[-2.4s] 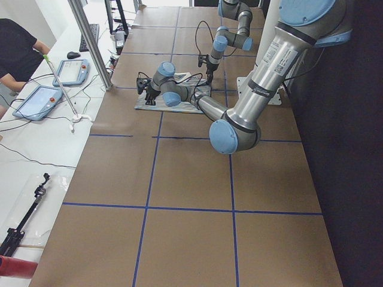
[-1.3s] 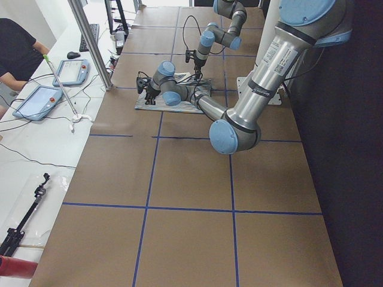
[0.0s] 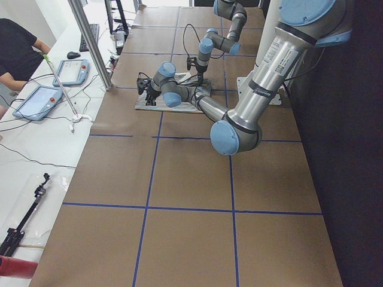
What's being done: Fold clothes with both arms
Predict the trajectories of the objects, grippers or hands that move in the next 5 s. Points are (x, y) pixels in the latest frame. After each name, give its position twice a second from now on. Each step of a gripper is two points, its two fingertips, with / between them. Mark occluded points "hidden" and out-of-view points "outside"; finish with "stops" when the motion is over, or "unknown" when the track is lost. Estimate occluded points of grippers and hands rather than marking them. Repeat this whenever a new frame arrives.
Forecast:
robot's right gripper: (199, 86)/(199, 77) (194, 76)/(193, 67) (188, 68)/(187, 59) (177, 74)/(177, 65) (175, 84)/(175, 75) (178, 86)/(178, 77) (174, 79)/(173, 70) (170, 71)/(169, 62) (175, 70)/(177, 62) (190, 72)/(196, 67) (196, 77)/(202, 73)

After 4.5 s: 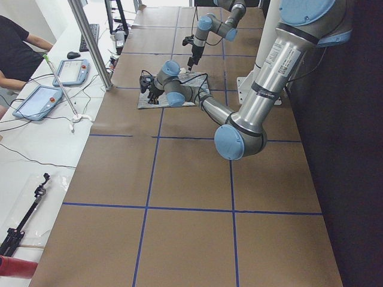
robot's left gripper: (150, 103)/(149, 99) (150, 103)/(149, 99) (150, 103)/(149, 99) (150, 103)/(149, 98) (156, 101)/(156, 96) (188, 96)/(186, 90) (204, 102)/(201, 96) (212, 107)/(209, 101) (214, 108)/(211, 103) (215, 109)/(213, 104) (214, 103)/(214, 103)
robot's right gripper: (190, 72)/(196, 66) (195, 77)/(201, 73) (197, 78)/(201, 75) (199, 77)/(199, 76) (201, 76)/(202, 76) (208, 75)/(208, 75) stops

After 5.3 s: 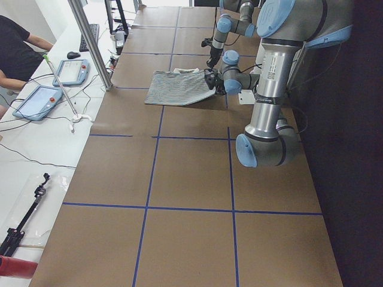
striped shirt: (181, 87) (180, 86) (179, 85) (177, 85) (176, 85) (174, 86) stops
robot's left gripper: (217, 92)/(217, 92) (218, 77)/(218, 77) (190, 80)/(190, 80) (173, 90)/(173, 90) (153, 97)/(153, 96) (151, 94)/(151, 89) (165, 90)/(165, 90) (167, 95)/(167, 95) (146, 97)/(146, 96) (136, 100)/(136, 100) (122, 125)/(122, 125)
robot's right gripper: (211, 72)/(211, 71) (210, 57)/(210, 57) (188, 57)/(189, 57) (170, 66)/(170, 66) (156, 72)/(158, 71) (152, 69)/(159, 67) (157, 68)/(166, 66) (158, 68)/(167, 66) (159, 69)/(168, 67) (157, 64)/(165, 61) (159, 43)/(164, 38)

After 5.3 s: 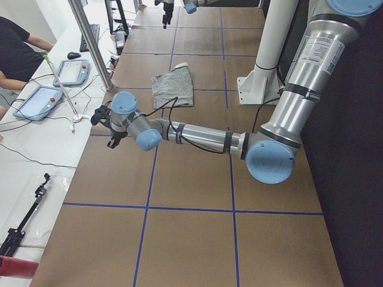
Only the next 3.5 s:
robot's left gripper: (116, 147)/(116, 147) (116, 166)/(118, 163) (131, 183)/(140, 168) (154, 203)/(162, 182) (159, 206)/(166, 185) stops
robot's right gripper: (167, 30)/(170, 26) (180, 19)/(181, 14) (189, 13)/(190, 8) (194, 11)/(194, 6) (194, 12)/(194, 7) stops

